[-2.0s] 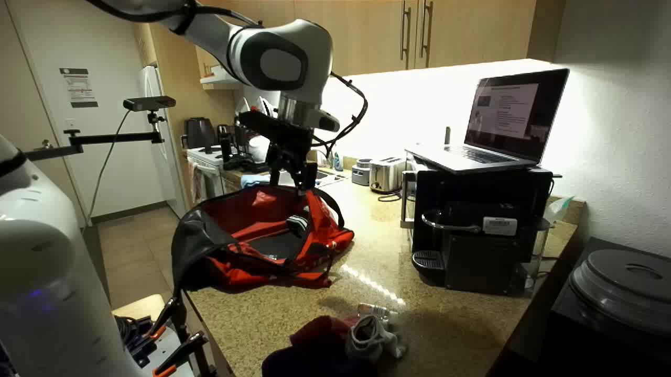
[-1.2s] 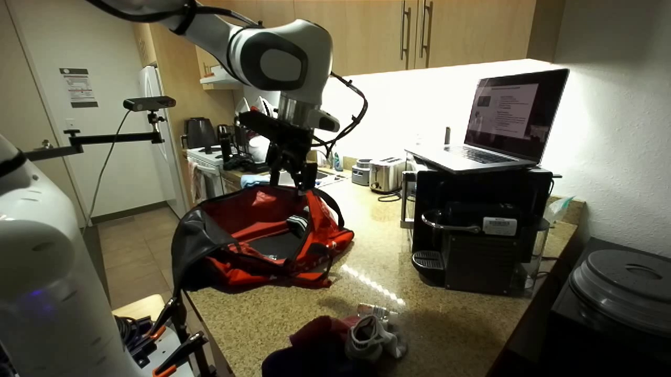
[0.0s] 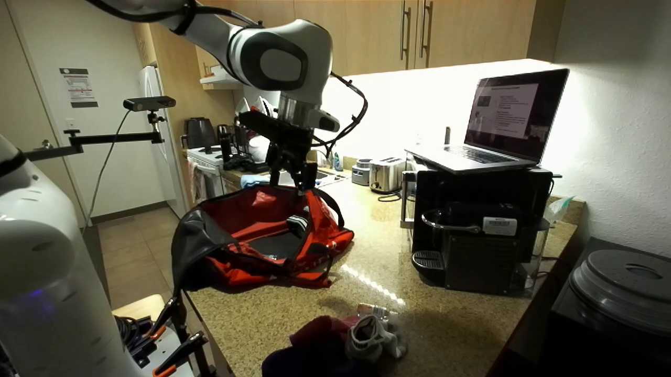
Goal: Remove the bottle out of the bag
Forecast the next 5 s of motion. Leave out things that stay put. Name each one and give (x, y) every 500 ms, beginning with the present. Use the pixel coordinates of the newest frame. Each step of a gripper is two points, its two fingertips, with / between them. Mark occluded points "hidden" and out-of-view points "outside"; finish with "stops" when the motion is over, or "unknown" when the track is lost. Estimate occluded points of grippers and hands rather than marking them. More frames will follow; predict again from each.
gripper: (296, 203)/(274, 188) (296, 203)/(274, 188) (296, 203)/(276, 188) (301, 198)/(285, 183) (312, 190)/(294, 176) (320, 186)/(299, 174) (310, 191)/(289, 179) (299, 204)/(284, 192) (289, 214)/(276, 203) (289, 225)/(276, 214) (286, 229)/(273, 217)

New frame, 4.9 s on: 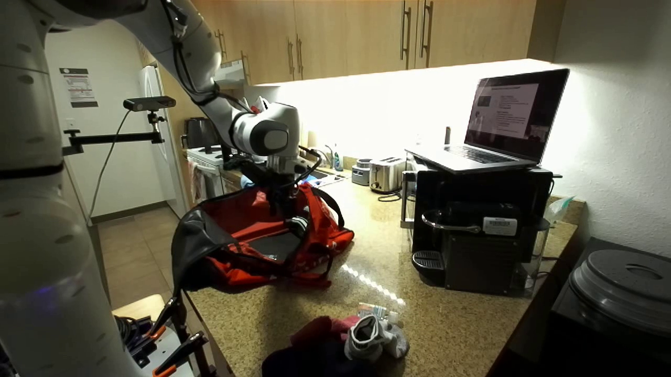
gripper: (286, 228)/(273, 217) (286, 237)/(274, 225) (284, 246)/(272, 234) (284, 244)/(272, 233) (285, 244)/(272, 233) (288, 250)/(277, 238) (287, 253)/(275, 241) (277, 255)/(266, 242) (275, 258)/(264, 245) (272, 261)/(261, 248) (272, 264)/(260, 252)

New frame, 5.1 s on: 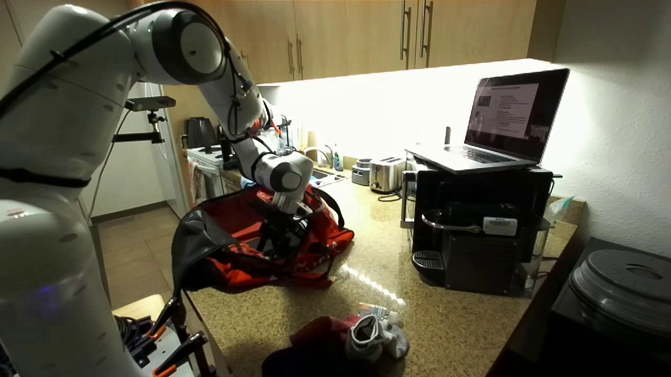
small clear bottle with green cap: (274, 259) (273, 258) (272, 253) (272, 244) (272, 240) (267, 240) (260, 237) (265, 228) (273, 221) stops
gripper: (272, 264)/(260, 252) (269, 266)/(262, 259) (274, 260)/(268, 255) (287, 242)/(280, 237) (290, 237)/(284, 232) (283, 236)/(276, 231) (277, 234)/(270, 229) (282, 225)/(275, 220) (289, 217)/(282, 212) (291, 215)/(285, 209) (290, 214)/(285, 208)

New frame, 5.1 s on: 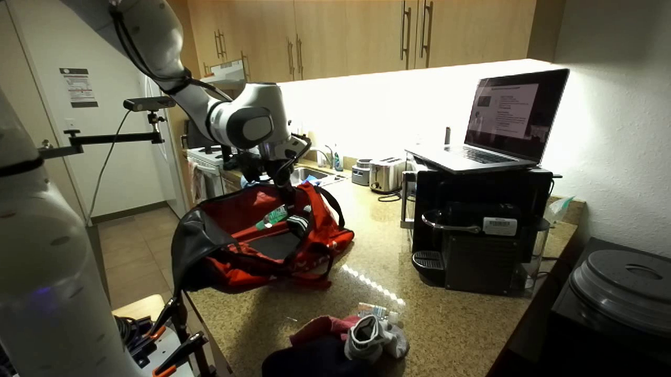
small clear bottle with green cap: (274, 217) (284, 219) (296, 222) (302, 223) (311, 236) (325, 275) (328, 289) stops
gripper: (290, 213)/(286, 207) (301, 214)/(298, 208) (313, 218)/(310, 212) (318, 219)/(318, 212) (324, 222)/(325, 215) (307, 225)/(307, 214) (271, 234)/(264, 223) (280, 236)/(267, 227) (281, 235)/(268, 225) (281, 229)/(269, 219) (287, 230)/(277, 219)

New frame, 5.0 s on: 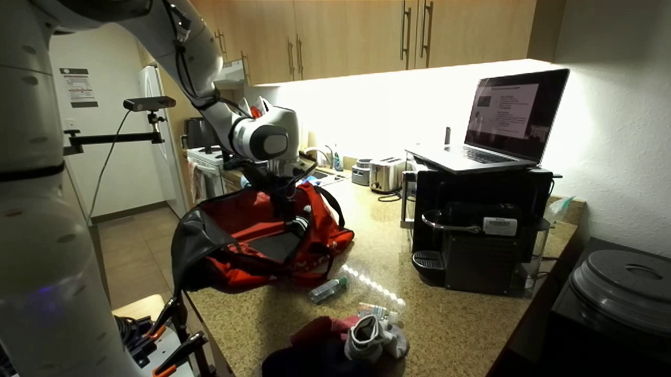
gripper: (287, 230)/(277, 219) (287, 231)/(280, 218) (293, 238)/(290, 222) (294, 239)/(291, 223) (312, 246)/(314, 228) (327, 274)/(331, 256) (336, 288)/(333, 270) (347, 282)/(336, 265) (345, 275)/(328, 260) (340, 273)/(322, 257) (333, 282)/(313, 265)

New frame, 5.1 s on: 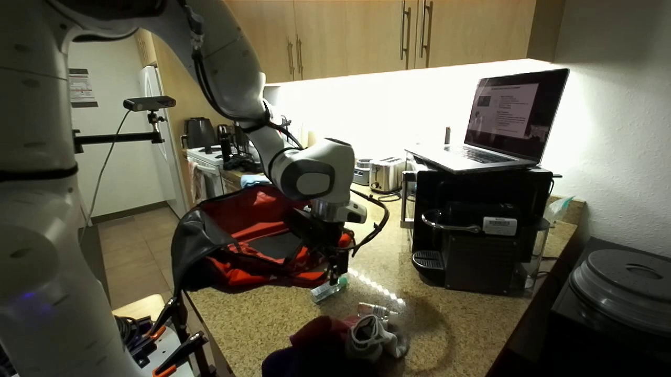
small clear bottle with green cap: (328, 289) (328, 289) (328, 289) (330, 290) (333, 292) (334, 292) (345, 291) (368, 281) (382, 283) (391, 292) (400, 301)
gripper: (332, 283)/(313, 266) (331, 290)/(313, 272) (331, 298)/(313, 279) (333, 302)/(315, 283) (333, 305)/(319, 290) (331, 303)/(323, 294) (340, 303)/(333, 293) (362, 292)/(357, 282) (381, 286)/(379, 275) (390, 297)/(390, 285) (390, 311)/(393, 299)

